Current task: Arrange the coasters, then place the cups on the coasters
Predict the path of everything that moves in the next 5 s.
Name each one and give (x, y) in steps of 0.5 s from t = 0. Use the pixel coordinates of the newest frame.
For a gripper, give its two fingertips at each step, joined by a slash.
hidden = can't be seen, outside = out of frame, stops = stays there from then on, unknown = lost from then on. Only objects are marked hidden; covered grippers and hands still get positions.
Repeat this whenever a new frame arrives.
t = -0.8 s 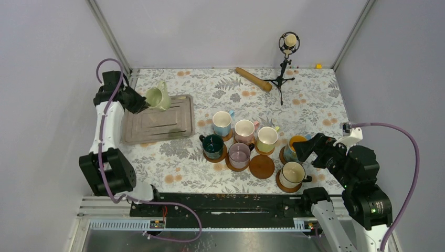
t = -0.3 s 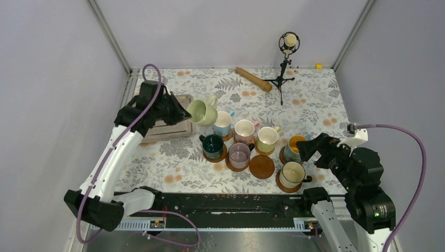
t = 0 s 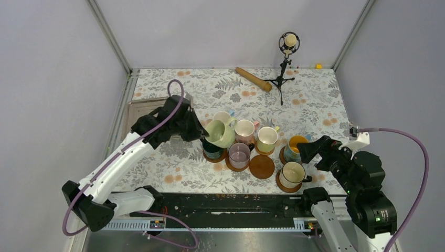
light green mug: (220, 133) (240, 143) (259, 152) (264, 161) stops
robot's left gripper: (207, 135)/(208, 135) (227, 147)/(227, 147) (249, 158)/(249, 158) (251, 164)/(251, 164) (253, 166)/(254, 166) (253, 164)/(254, 163) stops
robot's right gripper: (299, 143)/(317, 147) (300, 143)/(319, 147) (307, 144)/(327, 147) stops

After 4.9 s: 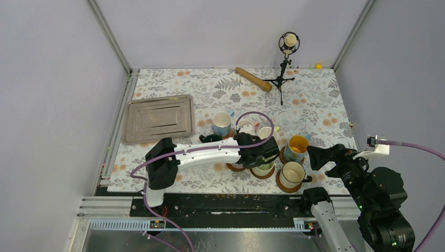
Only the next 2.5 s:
robot's left gripper: (252, 163)/(254, 162) (252, 162)/(253, 162) (253, 162)/(256, 161) (250, 162)/(263, 158) (233, 128)/(257, 125) (183, 113)/(206, 115)
robot's right gripper: (309, 145)/(329, 148) (309, 145)/(329, 148) (309, 145)/(329, 148) (307, 145)/(327, 148) (300, 144)/(321, 148) (300, 149)/(321, 152)

